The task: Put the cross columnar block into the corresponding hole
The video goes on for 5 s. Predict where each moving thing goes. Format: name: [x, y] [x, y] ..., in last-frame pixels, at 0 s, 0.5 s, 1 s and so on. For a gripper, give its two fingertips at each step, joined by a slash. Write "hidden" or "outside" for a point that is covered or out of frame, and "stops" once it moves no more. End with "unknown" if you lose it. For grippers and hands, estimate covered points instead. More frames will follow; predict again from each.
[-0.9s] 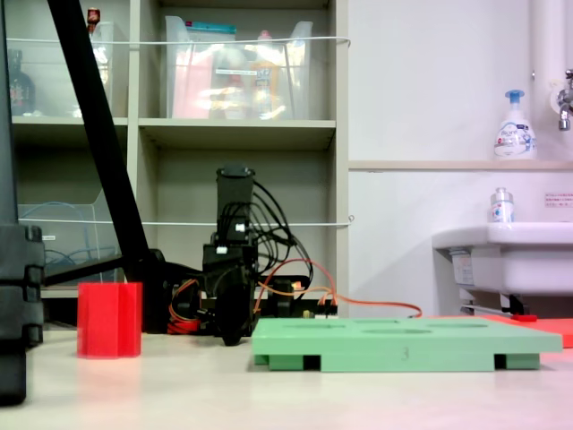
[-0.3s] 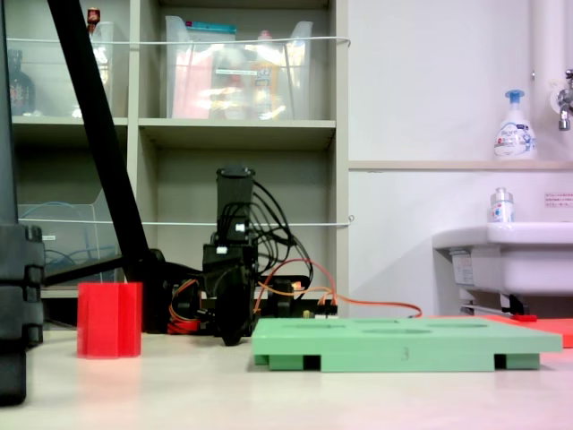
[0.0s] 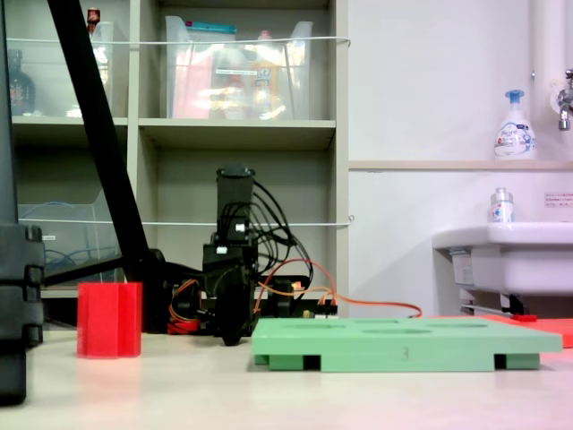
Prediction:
red cross-shaped block: [109, 320] [109, 320] [109, 320] [109, 320] [109, 320] [109, 320] [109, 320] [110, 319] [113, 317] [118, 314] [190, 253]
black robot gripper: [230, 341]/[233, 343] [227, 341]/[230, 343] [167, 259]/[226, 236] [118, 235]/[187, 247] [71, 219]/[155, 261] [65, 238]/[162, 281] [59, 264]/[159, 310] [51, 287]/[151, 328] [68, 293]/[153, 317] [84, 294]/[160, 309] [160, 235]/[231, 249]

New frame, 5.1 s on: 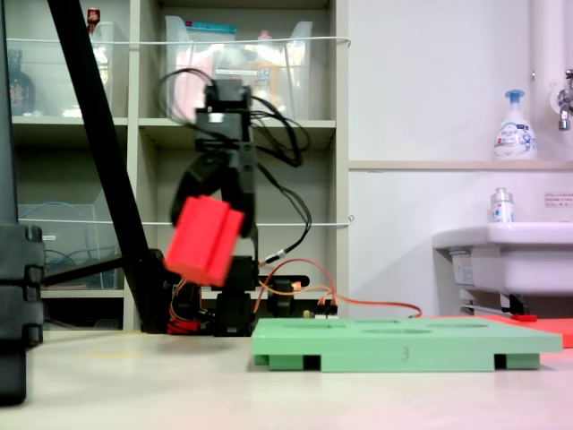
red cross-shaped block: [204, 241] [269, 260] [299, 271] [306, 279] [312, 287] [320, 293] [318, 305] [313, 319] stops
black robot gripper: [176, 223]/[245, 236] [239, 244]/[308, 253] [267, 256]/[337, 263] [273, 264]/[344, 271] [278, 272]/[350, 279] [288, 279]/[359, 286] [283, 285]/[359, 299] [262, 254]/[356, 281] [243, 158]/[321, 167] [198, 191]/[222, 205] [212, 339]/[215, 343]

